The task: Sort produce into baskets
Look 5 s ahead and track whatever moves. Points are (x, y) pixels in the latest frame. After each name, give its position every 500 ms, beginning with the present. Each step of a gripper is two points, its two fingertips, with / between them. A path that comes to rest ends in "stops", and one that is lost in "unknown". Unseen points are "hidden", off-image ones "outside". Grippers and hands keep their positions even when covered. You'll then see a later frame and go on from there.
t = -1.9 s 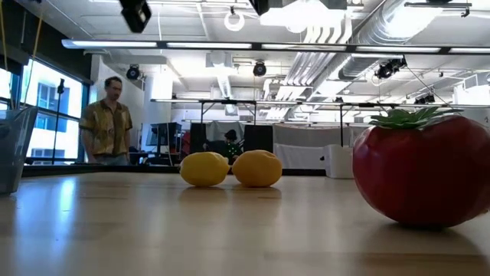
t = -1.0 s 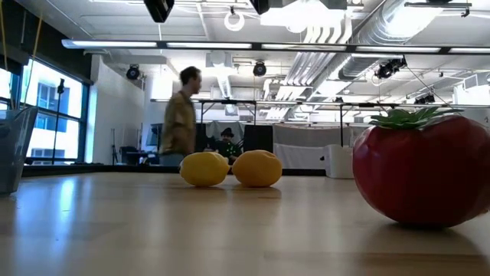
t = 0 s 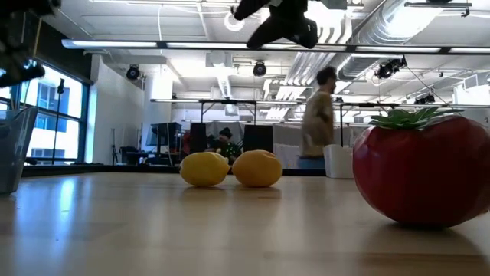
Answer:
robot's right gripper: (238, 23)/(248, 47) (368, 75)/(374, 89) outside/(471, 100) outside outside (481, 155)/(477, 155) outside/(462, 172) outside (421, 136)/(422, 137) outside outside

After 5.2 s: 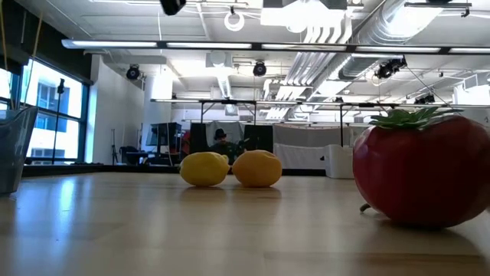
robot's right gripper: outside outside outside outside (286, 87)/(288, 99) (295, 92)/(292, 104) (285, 91)/(284, 102) (315, 97)/(323, 111) (439, 107)/(477, 110) (435, 180)/(474, 180) (443, 199)/(452, 199)

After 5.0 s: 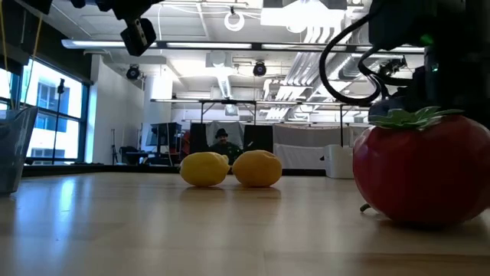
robot's left gripper: outside (194, 2)/outside outside outside outside outside outside outside outside outside outside
robot's right gripper: (443, 199)/(452, 199) (273, 104)/(274, 104) outside outside outside outside outside outside (230, 4)/(232, 9) (251, 55)/(253, 59) (267, 126)/(258, 130)

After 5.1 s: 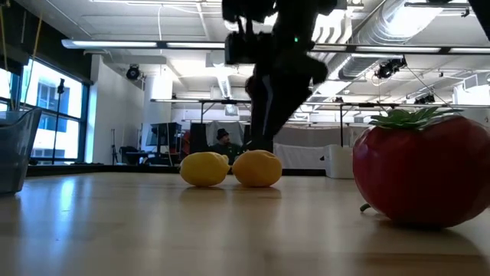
orange: (257, 169) (259, 167) (283, 113) hidden (458, 44) hidden hidden hidden hidden hidden hidden
robot's left gripper: outside outside (54, 39)/(38, 12) (58, 52)/(38, 34) (45, 63)/(22, 46) (46, 70)/(26, 54) (43, 70)/(26, 52) (46, 69)/(32, 51) (54, 70)/(41, 53) (73, 49)/(63, 27) (101, 78)/(106, 62)
robot's right gripper: (266, 140)/(254, 138) (268, 173)/(262, 170) (283, 131)/(289, 146) (368, 140)/(367, 148) (461, 46)/(449, 70) outside outside outside outside outside (478, 67)/(483, 82)

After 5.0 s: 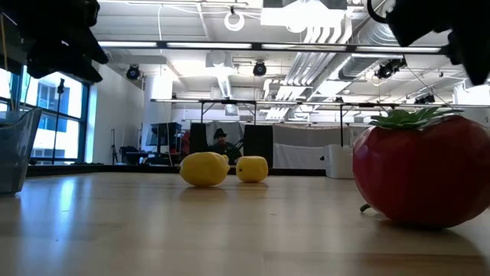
robot's left gripper: (101, 78)/(106, 62) (115, 88)/(124, 75) (118, 87)/(127, 75) (119, 87)/(128, 74) (119, 86)/(128, 74) (118, 87)/(128, 75) (115, 89)/(122, 77) (112, 89)/(117, 78) (112, 88)/(114, 85) (117, 90)/(118, 90) (120, 82)/(120, 82)
robot's right gripper: (478, 67)/(483, 82) (420, 138)/(449, 141) (450, 170)/(469, 169) (460, 185)/(472, 185) (478, 197)/(482, 197) (406, 161)/(406, 162) (187, 50)/(187, 50) outside outside outside (148, 73)/(175, 91)

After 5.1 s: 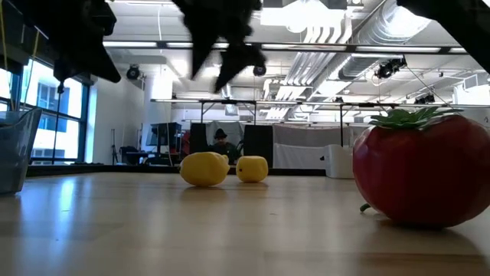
yellow lemon: (252, 169) (252, 169) (252, 169) (252, 168) (253, 168) (275, 169) (282, 169) (284, 169) (295, 169) (298, 169) (300, 170)
robot's right gripper: (189, 81)/(211, 94) (257, 116)/(250, 117) (249, 143)/(238, 143) (252, 158)/(240, 157) (253, 159)/(243, 160) (275, 181)/(264, 181) (260, 158)/(263, 157) (266, 159)/(286, 156) (276, 179)/(292, 176) (262, 135)/(273, 137) (283, 164)/(310, 157)

